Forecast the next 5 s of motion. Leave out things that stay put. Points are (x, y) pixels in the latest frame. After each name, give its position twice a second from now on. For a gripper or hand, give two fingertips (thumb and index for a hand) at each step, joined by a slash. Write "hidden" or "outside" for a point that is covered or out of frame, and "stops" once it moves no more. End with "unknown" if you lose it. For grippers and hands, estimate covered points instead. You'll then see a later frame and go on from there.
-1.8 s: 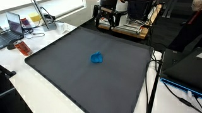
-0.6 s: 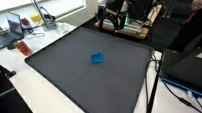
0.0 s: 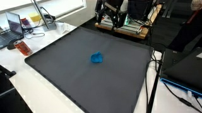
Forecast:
human hand holding a controller: outside outside outside outside outside outside outside (198, 14)/(189, 22) (193, 12)/(183, 19) (185, 11)/(176, 15) (179, 8)/(171, 11)
gripper: (99, 23)/(111, 33) (101, 31)/(114, 43) (100, 41)/(112, 53) (95, 47)/(106, 59) (92, 51)/(103, 63) (90, 52)/(101, 62) (85, 52)/(97, 61) (82, 52)/(92, 60) (80, 52)/(89, 59) (78, 51)/(85, 57) (77, 53)/(82, 57)

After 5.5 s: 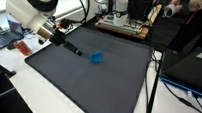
human hand holding a controller: (175, 5)/(168, 8) (172, 2)/(164, 4) outside outside outside outside outside outside outside outside outside
gripper: (77, 53)/(81, 55) (79, 52)/(83, 52) (82, 49)/(86, 48) (83, 46)/(88, 43) (85, 43)/(91, 40) (87, 40)/(95, 38) (90, 36)/(99, 35) (93, 33)/(103, 34) (97, 27)/(107, 30) (104, 19)/(116, 23) (104, 18)/(116, 22)

